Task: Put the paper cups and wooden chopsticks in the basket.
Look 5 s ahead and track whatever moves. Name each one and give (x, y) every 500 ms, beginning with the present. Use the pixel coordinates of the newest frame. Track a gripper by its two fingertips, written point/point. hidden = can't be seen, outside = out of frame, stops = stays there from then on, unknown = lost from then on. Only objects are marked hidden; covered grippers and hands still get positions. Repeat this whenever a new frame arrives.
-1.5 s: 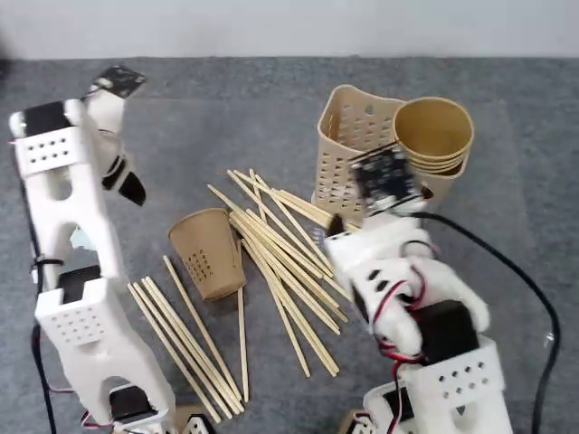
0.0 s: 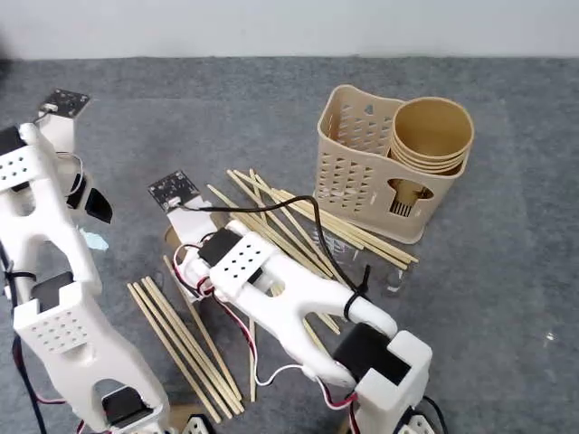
brown paper cup: (204, 256) (227, 257) (250, 259) (268, 260) (271, 259) (287, 253) (303, 246) (313, 242) (313, 242) (313, 242) (301, 226)
large bunch of wooden chopsticks: (295, 242) (295, 242) (295, 242) (295, 242) (296, 242) (300, 240) (303, 238) (306, 237) (306, 237) (306, 237) (306, 230)
left gripper: (109, 222)/(112, 215) (109, 222)/(112, 215) (109, 222)/(112, 215) (109, 222)/(112, 215) (114, 222)/(117, 215) (139, 222)/(142, 214) (164, 222)/(168, 214) (200, 224)/(204, 216) (254, 230)/(258, 221) (307, 237)/(312, 226) (277, 218)/(283, 209)
right gripper: (206, 271)/(230, 251) (242, 262)/(263, 245) (277, 253)/(296, 238) (299, 251)/(317, 237) (280, 270)/(305, 253) (323, 262)/(344, 250) (367, 253)/(383, 247) (401, 255)/(416, 253) (423, 271)/(438, 271) (445, 288)/(460, 289) (445, 288)/(460, 289)

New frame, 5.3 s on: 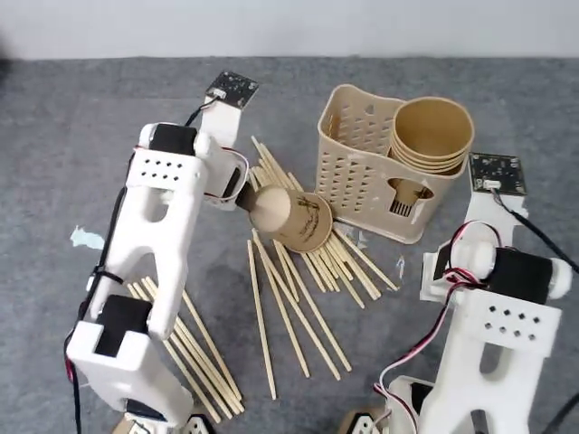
brown paper cup: (291, 218) (255, 225) (238, 275) (217, 316) (215, 317) (212, 319) (211, 312) (209, 276) (207, 240) (263, 175) (333, 103)
left gripper: (251, 212)/(256, 203) (208, 219)/(213, 211) (222, 230)/(228, 221) (249, 281)/(257, 273) (210, 303)/(217, 296) (211, 337)/(218, 328) (214, 351)/(225, 339) (205, 299)/(210, 288) (197, 247)/(195, 236) (237, 165)/(229, 161) (290, 75)/(275, 80)
right gripper: (445, 288)/(460, 289) (445, 288)/(460, 289) (445, 288)/(460, 289) (445, 288)/(460, 289) (443, 289)/(458, 290) (435, 293)/(449, 294) (431, 291)/(446, 293) (433, 292)/(447, 294) (435, 293)/(449, 295) (448, 292)/(462, 294) (464, 290)/(478, 294)

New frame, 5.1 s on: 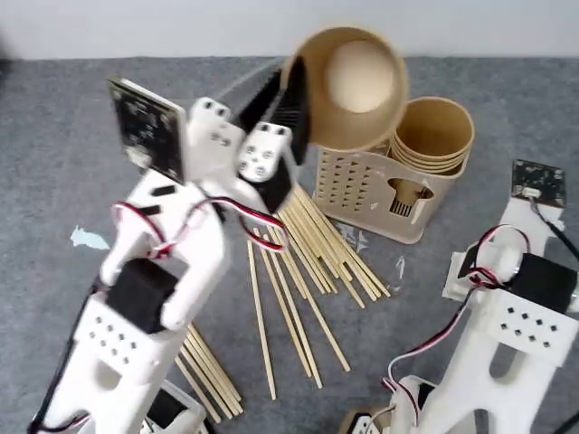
brown paper cup: (346, 89) (412, 104) (439, 121) (440, 122) (435, 127) (434, 128) (434, 128) (434, 128) (433, 133) stops
left gripper: (300, 57)/(284, 63) (376, 75)/(364, 78) (407, 92)/(397, 91) (444, 78)/(405, 64) (440, 40)/(399, 29) (364, 61)/(343, 54) (241, 116)/(225, 110) (152, 140)/(137, 137) (105, 157)/(91, 155) (75, 173)/(60, 171) (57, 200)/(45, 199)
right gripper: (467, 290)/(481, 294) (462, 297)/(477, 301) (462, 297)/(477, 301) (459, 302)/(473, 306) (459, 302)/(473, 306) (459, 302)/(473, 306) (470, 274)/(484, 277) (455, 169)/(471, 171) (437, 130)/(451, 133) (437, 116)/(452, 121) (370, 159)/(387, 159)

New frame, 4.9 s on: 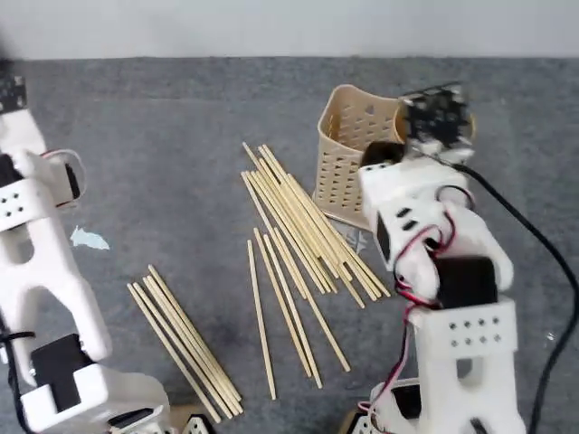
wooden chopstick: (262, 320) (262, 320) (262, 320) (262, 320) (262, 320) (262, 320) (260, 320) (255, 323) (228, 331) (212, 335) (212, 335)
wooden chopstick: (281, 303) (281, 303) (281, 303) (281, 303) (281, 303) (281, 303) (274, 306) (272, 307) (268, 308) (265, 309) (261, 310)
wooden chopstick: (292, 311) (292, 311) (292, 311) (292, 311) (292, 311) (292, 311) (285, 314) (282, 318) (284, 328) (284, 335) (282, 337)
left gripper: (56, 194)/(43, 193) (61, 223)/(49, 222) (67, 240)/(54, 239) (74, 264)/(62, 263) (81, 282)/(69, 281) (84, 285)/(72, 284) stops
right gripper: (377, 145)/(394, 146) (341, 217)/(355, 211) (315, 237)/(328, 230) (289, 254)/(304, 245) (273, 266)/(290, 255) (267, 272)/(287, 260) (253, 280)/(274, 267) (258, 278)/(276, 268) (265, 283)/(279, 276) (266, 286)/(278, 281) (259, 287)/(271, 282)

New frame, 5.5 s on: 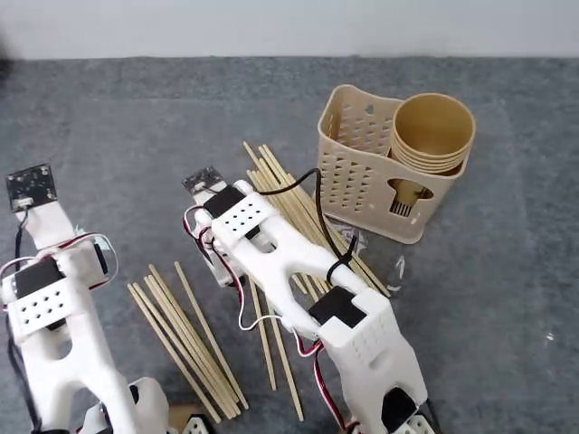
brown paper cup: (432, 134) (432, 134) (432, 134) (432, 134) (432, 134) (432, 134) (391, 204) (339, 293) (293, 364) stops
beige perforated basket: (385, 166) (385, 166) (385, 166) (385, 166) (385, 166) (385, 166) (364, 203) (337, 248) (313, 286) stops
stack of brown paper cups: (429, 147) (429, 147) (429, 147) (429, 147) (429, 147) (429, 147) (392, 209) (346, 287) (304, 350) stops
wooden chopstick: (258, 310) (266, 287) (273, 263) (287, 226) (327, 133) (367, 41) (364, 59) (351, 104) (340, 140) stops
wooden chopstick: (280, 340) (286, 317) (292, 294) (304, 258) (338, 167) (371, 77) (333, 141) (276, 245) (224, 342) (218, 360) (218, 361)
wooden chopstick: (312, 299) (313, 299) (315, 298) (316, 297) (316, 297) (316, 297) (312, 299) (308, 301) (303, 303) stops
left gripper: (87, 287)/(74, 286) (91, 290)/(79, 289) (96, 294)/(83, 293) (100, 297)/(87, 296) stops
right gripper: (251, 288)/(264, 283) (257, 262)/(270, 257) (263, 236)/(275, 231) (277, 198)/(289, 193) (323, 111)/(335, 107) (369, 25)/(381, 21) (382, 8)/(398, 4) (387, 8)/(408, 4) (394, 19)/(418, 15) (382, 107)/(404, 103) (347, 205)/(367, 196)

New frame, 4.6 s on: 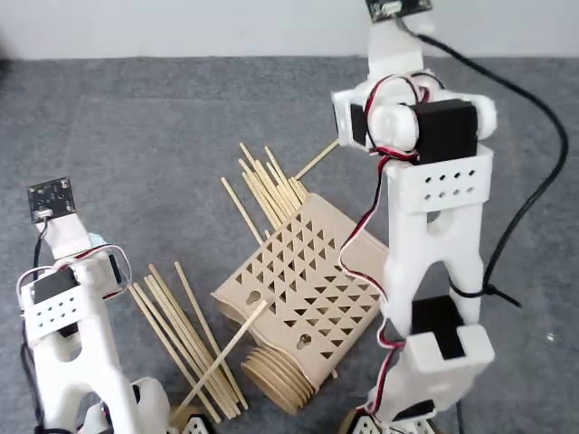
brown paper cup: (289, 364) (289, 364) (287, 364) (261, 356) (254, 354) (256, 345) (260, 331) stops
beige perforated basket: (310, 288) (310, 288) (309, 288) (298, 286) (295, 285) (301, 279) (310, 271) stops
stack of brown paper cups: (300, 352) (300, 352) (299, 352) (275, 344) (270, 343) (272, 335) (277, 324) stops
wooden chopstick: (218, 361) (218, 361) (214, 364) (182, 346) (148, 351) (142, 354) (142, 354) (142, 354) (142, 354) (142, 354) hidden
left gripper: (100, 297)/(88, 297) (100, 297)/(88, 297) (100, 297)/(88, 297) (100, 297)/(88, 297) (100, 297)/(87, 297) (96, 298)/(83, 298) (96, 298)/(83, 298) (105, 293)/(93, 294) (129, 280)/(117, 281) (152, 267)/(141, 269) (194, 264)/(184, 268)
right gripper: (378, 127)/(400, 122) (339, 224)/(358, 214) (295, 297)/(310, 285) (257, 314)/(271, 301) (240, 328)/(253, 313) (242, 322)/(255, 308) (263, 299)/(277, 286) (305, 283)/(319, 272) (362, 276)/(378, 268) (420, 269)/(436, 265) (428, 274)/(444, 272)

